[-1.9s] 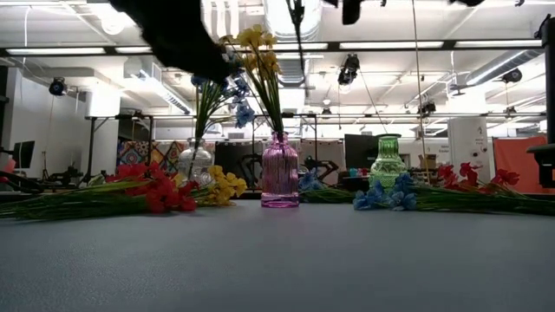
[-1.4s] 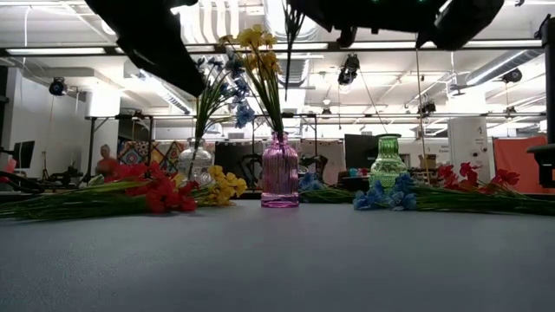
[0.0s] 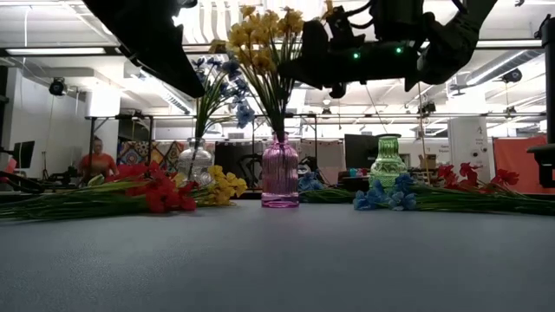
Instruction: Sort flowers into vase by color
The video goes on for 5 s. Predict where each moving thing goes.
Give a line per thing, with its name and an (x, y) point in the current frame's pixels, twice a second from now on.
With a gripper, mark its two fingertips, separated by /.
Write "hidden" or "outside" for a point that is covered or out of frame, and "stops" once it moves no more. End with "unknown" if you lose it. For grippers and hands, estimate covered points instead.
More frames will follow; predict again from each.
yellow flower bunch: (281, 71) (283, 80) (283, 81) (284, 88) (288, 90) (291, 92) (288, 92) (286, 91) (285, 91) (283, 91) (281, 90)
yellow flower bunch: (265, 89) (265, 89) (265, 89) (265, 89) (270, 89) (278, 89) (275, 89) (270, 89) stops
robot's right gripper: (279, 70)/(280, 71) (279, 82)/(280, 83) (279, 90)/(280, 91) (279, 106)/(285, 109) (296, 106)/(306, 112) (309, 101)/(320, 108) (298, 81)/(305, 88) (292, 88)/(294, 90) (294, 95)/(296, 97) (287, 80)/(299, 89) (291, 85)/(293, 86)

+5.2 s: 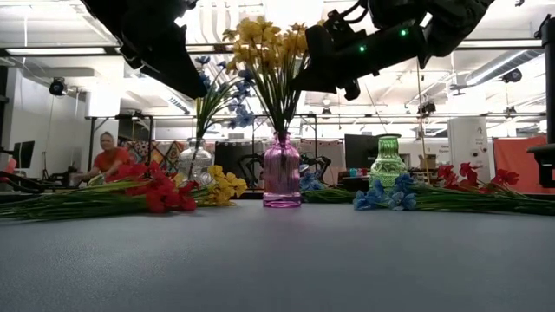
pink glass vase: (282, 172) (281, 172) (264, 172) stops
robot's left gripper: (196, 95)/(204, 94) (197, 95)/(204, 94) (196, 95)/(204, 94) (197, 95)/(204, 94) (196, 95)/(204, 94) (214, 88)/(222, 84) (235, 80)/(247, 74) (241, 98)/(265, 103) (260, 107)/(280, 111) (260, 112)/(281, 113) (262, 114)/(278, 115)
robot's right gripper: (291, 86)/(292, 86) (288, 96)/(288, 96) (287, 106)/(288, 107) (285, 99)/(285, 99) (279, 92)/(286, 96) (291, 97)/(299, 101) (321, 101)/(326, 106) (326, 108)/(330, 108) (327, 114)/(332, 118) (330, 119)/(335, 123) (330, 119)/(335, 123)

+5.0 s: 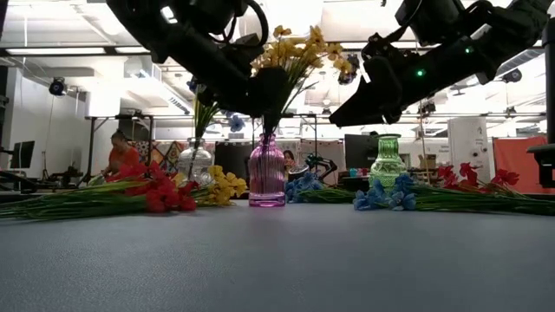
robot's left gripper: (262, 114)/(278, 115) (267, 115)/(273, 115) (267, 117)/(269, 117) (265, 121)/(268, 120) (264, 122)/(268, 121) (260, 123)/(270, 123) (258, 116)/(270, 116) (235, 98)/(245, 98) (209, 85)/(215, 86) (175, 107)/(173, 111) (194, 66)/(192, 70)
robot's right gripper: (330, 119)/(335, 123) (330, 119)/(335, 123) (330, 119)/(335, 124) (330, 120)/(335, 124) (331, 121)/(336, 125) (334, 128)/(340, 132) (335, 131)/(341, 135) (357, 148)/(364, 150) (462, 147)/(471, 151) (512, 154)/(530, 151) (499, 183)/(527, 180)

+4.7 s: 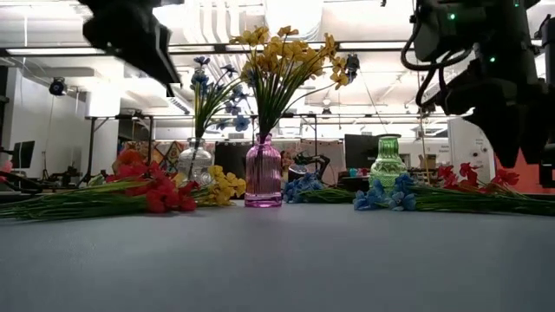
red flower bunch: (493, 186) (493, 186) (490, 186) (487, 185) (477, 161) (448, 114) (376, 45) (382, 19) (383, 35) (381, 53) (379, 72)
robot's left gripper: (181, 87)/(177, 89) (191, 69)/(189, 74) (192, 69)/(190, 74) (193, 68)/(191, 73) (194, 67)/(192, 72) (195, 67)/(193, 71) (201, 61)/(200, 65) stops
robot's right gripper: (512, 166)/(536, 162) (503, 198)/(532, 195) (501, 210)/(527, 210) (509, 210)/(516, 209) (519, 183)/(520, 183) (450, 121)/(451, 122) (360, 25)/(360, 26) (378, 10)/(379, 11) (378, 29)/(379, 30) (375, 49)/(376, 49) (374, 49)/(377, 50)

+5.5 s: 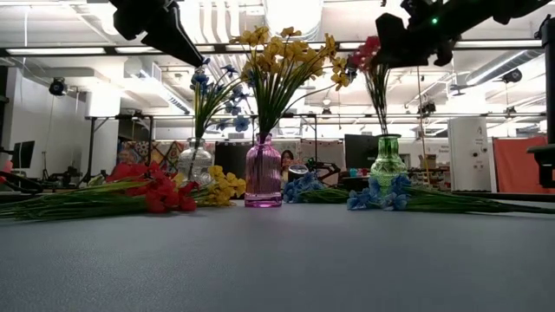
red flower bunch: (100, 191) (100, 191) (100, 191) (100, 191) (100, 191) (99, 191) (98, 191) (86, 155) (93, 85) (117, 7) (212, 13)
red flower bunch: (113, 201) (113, 201) (113, 201) (113, 201) (113, 201) (113, 201) (125, 203) (118, 188) (133, 185) (175, 198) (175, 198)
robot's left gripper: (201, 61)/(200, 64) (190, 70)/(192, 70) (114, 108)/(118, 100) (66, 118)/(72, 110) (32, 162)/(33, 171) (6, 214)/(2, 229) outside outside (55, 57)/(55, 57) outside outside
robot's right gripper: (372, 63)/(385, 66) (377, 71)/(394, 74) (387, 84)/(403, 87) (386, 84)/(402, 88) (385, 85)/(400, 90) (387, 87)/(402, 91) (387, 87)/(401, 91) (389, 90)/(403, 93) (390, 91)/(403, 93) (393, 95)/(404, 97) (392, 69)/(395, 79)

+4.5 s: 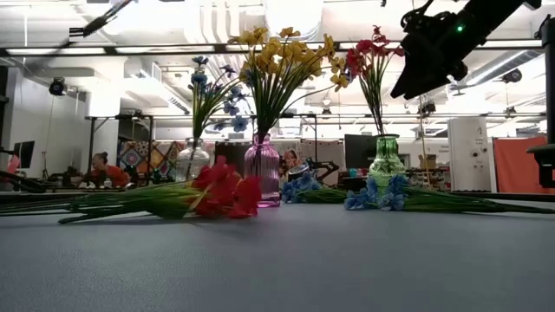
red flower bunch: (117, 7) (212, 13) (278, 23) (296, 34) (306, 36) (309, 28) (353, 18) (388, 16) (386, 36) (380, 54) (377, 64)
robot's left gripper: outside outside outside (304, 24)/(304, 24) (310, 19)/(310, 19) (310, 16)/(311, 15) (299, 26)/(304, 23) outside (241, 12)/(242, 14) (235, 32)/(235, 36) (235, 32)/(235, 36)
robot's right gripper: (393, 95)/(404, 97) (392, 69)/(395, 79) outside outside outside outside outside (387, 14)/(388, 14) (377, 45)/(378, 45) (372, 58)/(373, 58) (371, 63)/(372, 63)

